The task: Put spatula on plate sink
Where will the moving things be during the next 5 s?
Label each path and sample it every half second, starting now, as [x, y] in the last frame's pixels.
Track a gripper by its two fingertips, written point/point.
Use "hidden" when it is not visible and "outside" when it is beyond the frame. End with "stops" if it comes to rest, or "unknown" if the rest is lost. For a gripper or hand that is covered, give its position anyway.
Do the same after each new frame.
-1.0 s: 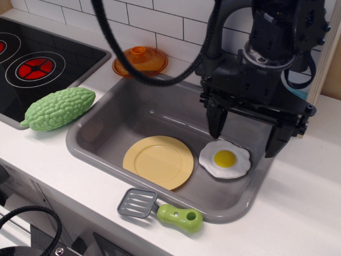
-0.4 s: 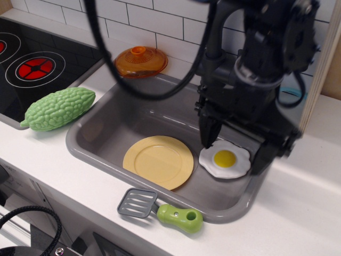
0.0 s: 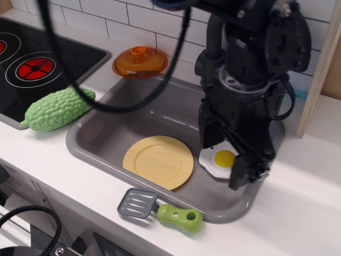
grey spatula with green handle: [160, 211] [160, 211] [160, 211] [160, 211] [161, 208] [163, 200] [168, 189] [175, 167] [182, 145] [173, 146] [169, 152]
black robot gripper: [206, 148]/[234, 189] [193, 154]/[194, 197] [179, 174]/[170, 218] [177, 189]/[166, 231] [176, 196]/[168, 229] [177, 197]/[175, 216] [181, 185]/[182, 204] [184, 162]/[189, 179] [187, 139]/[196, 154] [175, 137]/[187, 154] [169, 138]/[187, 159]

